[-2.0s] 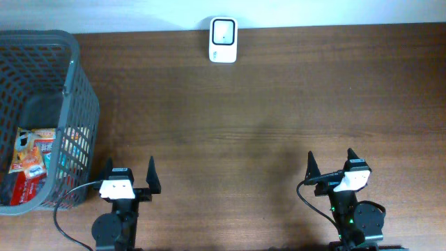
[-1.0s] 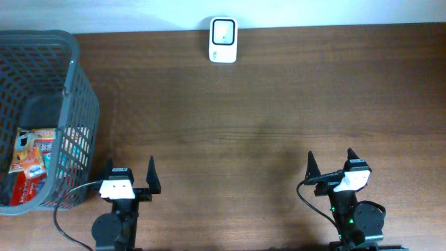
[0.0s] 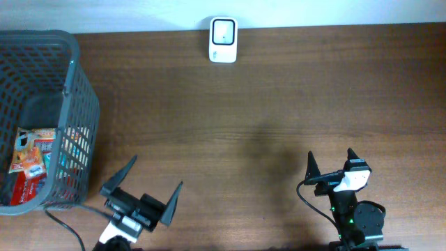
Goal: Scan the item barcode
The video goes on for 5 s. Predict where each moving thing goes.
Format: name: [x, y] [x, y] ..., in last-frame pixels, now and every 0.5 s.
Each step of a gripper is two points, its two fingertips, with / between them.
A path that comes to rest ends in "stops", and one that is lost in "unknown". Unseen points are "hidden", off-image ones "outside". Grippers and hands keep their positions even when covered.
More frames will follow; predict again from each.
orange tissue pack: [33, 162] hidden [33, 162] [33, 162] hidden hidden [42, 84] [199, 88] [253, 104] [264, 112] [264, 112]
teal tissue pack: [54, 162] hidden [54, 162] [56, 160] [64, 155] [64, 155] [63, 156] [57, 161] [56, 162] [56, 162] [50, 159]
left gripper: [136, 155]/[182, 182] [101, 70]/[148, 98] [16, 49]/[38, 46] [25, 133]/[40, 128] [28, 146]/[44, 141] [19, 138]/[35, 134] [33, 83]/[42, 74] [190, 85]/[206, 82] [195, 37]/[206, 55] outside [36, 152]/[52, 145]

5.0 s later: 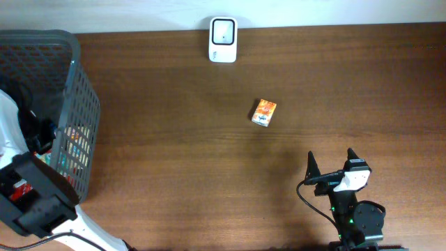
teal tissue pack: [50, 159] hidden [13, 81] [216, 82] [246, 111] [253, 115] stops
left gripper: [36, 152]/[52, 145] [40, 153]/[54, 148] [4, 87]/[15, 74] [208, 79]/[225, 79] [235, 109]/[255, 108] [213, 86]/[235, 86] [109, 23]/[125, 39] [22, 94]/[38, 82] [42, 134]/[57, 125] [42, 135]/[57, 125] [47, 145]/[57, 136]

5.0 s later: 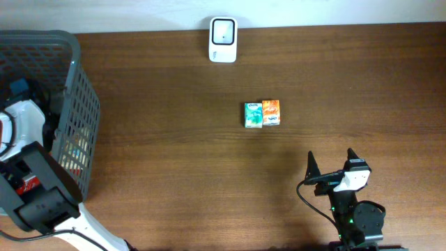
yellow snack bag: [50, 148] [47, 149] [29, 73] [135, 97] [216, 117] [227, 124] stops
red candy bag: [40, 188] [40, 188] [40, 188] [40, 188] [40, 188] [40, 188] [40, 188] [40, 188] [40, 188] [11, 131] [169, 43]
left gripper: [47, 145]/[57, 136] [47, 145]/[56, 137] [15, 85]/[22, 77] [134, 100]/[144, 99] [225, 107]/[238, 111] [238, 89]/[254, 94] [20, 25]/[43, 49] [36, 146]/[53, 142] [33, 171]/[46, 167] [0, 119]/[7, 113] [164, 29]/[166, 43]

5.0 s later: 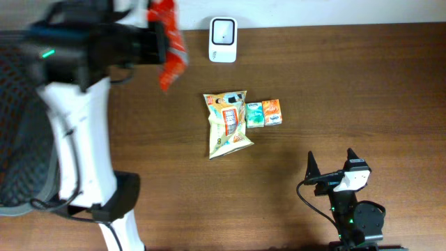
orange tissue pack: [272, 112] [274, 113] [274, 113] [274, 113] [274, 113] [274, 113] [274, 113] [274, 113] [274, 113] [272, 112] [256, 107]
red candy bag: [169, 43] [196, 119] [194, 119] [187, 123] stops
left gripper: [164, 29]/[166, 43] [200, 108]/[210, 110] [199, 110]/[210, 112] [190, 98]/[208, 98] [178, 96]/[197, 96] [171, 59]/[180, 76] [169, 44]/[173, 68] stops
right gripper: [310, 151]/[350, 149] [310, 151]/[350, 149] [310, 151]/[350, 149] [310, 151]/[350, 149] [310, 151]/[350, 149] [304, 153]/[343, 146] [291, 131]/[327, 120] [280, 118]/[301, 104] [273, 121]/[275, 105] [271, 116]/[272, 109] [258, 109]/[259, 105]

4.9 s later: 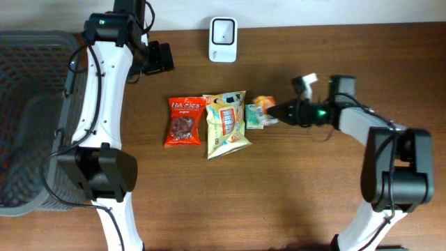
orange tissue pack: [266, 110] [220, 93] [214, 76] [244, 8] hidden hidden hidden [445, 123] stops
teal tissue pack: [254, 116] [254, 116] [254, 116] [254, 116] [254, 116] [254, 116] [254, 116] [254, 116] [254, 116] [252, 116] [246, 107]
right gripper: [267, 113]/[268, 108] [222, 96]/[223, 91] [215, 79]/[216, 75] [242, 13]/[247, 8] [300, 31]/[308, 24] [359, 50]/[368, 39] [408, 63]/[417, 49] [363, 81]/[368, 63] [261, 111]/[262, 93] [254, 118]/[255, 105] [248, 108]/[249, 101]

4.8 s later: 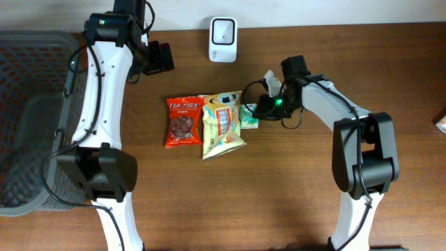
teal tissue pack: [249, 116] [240, 93] [230, 70] [228, 30] hidden hidden hidden hidden [427, 107] stops
yellow snack bag: [222, 125] [221, 124] [220, 124] [220, 124] [220, 124] [220, 124] [220, 124] [240, 120] [275, 114] [269, 120] [257, 126]
right gripper: [252, 117]/[252, 109] [243, 95]/[244, 88] [235, 73]/[236, 68] [225, 35]/[231, 32] [241, 25]/[248, 21] [278, 48]/[278, 39] [318, 77]/[311, 61] [315, 90]/[311, 78] [281, 93]/[289, 91] [257, 101]/[266, 98] [239, 111]/[247, 105]

